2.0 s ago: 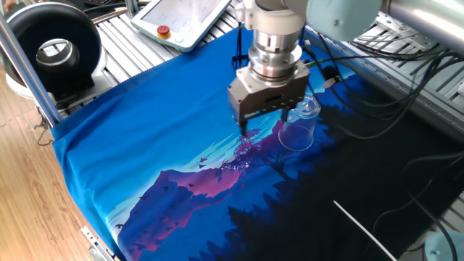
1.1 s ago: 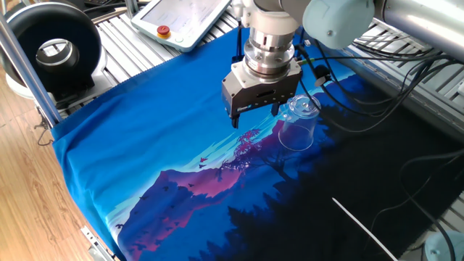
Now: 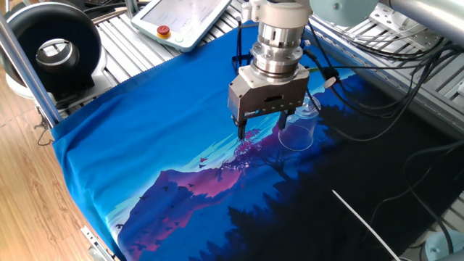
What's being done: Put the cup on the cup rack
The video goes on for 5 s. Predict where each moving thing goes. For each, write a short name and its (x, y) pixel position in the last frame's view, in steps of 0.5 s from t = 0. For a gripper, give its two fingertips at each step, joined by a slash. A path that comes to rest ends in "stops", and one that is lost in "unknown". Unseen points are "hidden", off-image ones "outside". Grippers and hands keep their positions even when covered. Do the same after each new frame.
robot gripper: (241, 140)/(282, 129) (246, 139)/(285, 126) (249, 135)/(286, 121) (251, 133)/(287, 117) (246, 135)/(280, 116) (238, 136)/(268, 114) (234, 135)/(264, 111) (228, 134)/(258, 108) (233, 131)/(261, 105) (239, 127)/(265, 102) (243, 124)/(272, 101)

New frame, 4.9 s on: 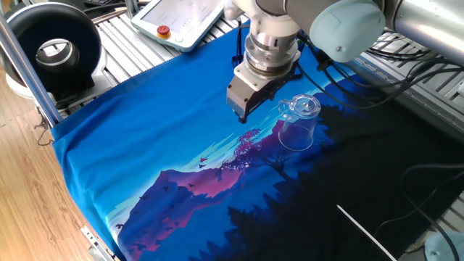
robot gripper: (242, 123)/(271, 100) (249, 129)/(277, 106) (246, 136)/(274, 112) (247, 133)/(278, 112) (248, 128)/(281, 109) (248, 128)/(281, 109) (249, 128)/(282, 109) (252, 132)/(285, 113) (258, 140)/(293, 121) (264, 146)/(300, 127) (270, 149)/(306, 131)

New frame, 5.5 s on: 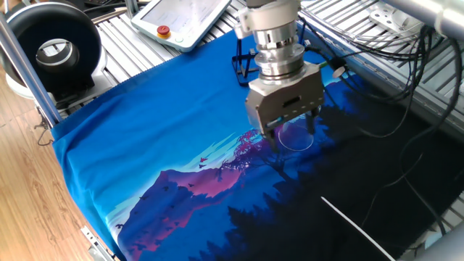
robot gripper: (276, 152)/(312, 134) (291, 148)/(325, 126) (300, 145)/(329, 121) (304, 141)/(331, 115) (293, 139)/(320, 115) (295, 140)/(322, 116) (310, 144)/(336, 119) (324, 140)/(347, 113) (327, 137)/(349, 109) (323, 134)/(344, 107) (313, 139)/(335, 113)

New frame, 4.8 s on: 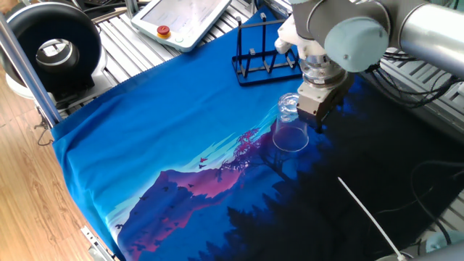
robot gripper: (320, 133)/(341, 106) (303, 149)/(326, 124) (287, 165)/(311, 143) (279, 169)/(304, 148) (271, 174)/(297, 152) (262, 179)/(289, 157) (261, 176)/(289, 153) (261, 179)/(291, 157) (261, 170)/(292, 148) (258, 156)/(289, 134) (256, 142)/(286, 121)

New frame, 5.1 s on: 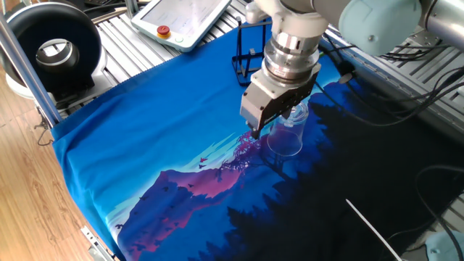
robot gripper: (255, 139)/(286, 118) (266, 131)/(287, 116) (278, 123)/(288, 116) (283, 118)/(290, 114) (285, 115)/(291, 110) (280, 115)/(288, 108) (278, 119)/(292, 105) (279, 122)/(297, 102) (276, 124)/(297, 101) (278, 125)/(298, 101) (280, 127)/(300, 103)

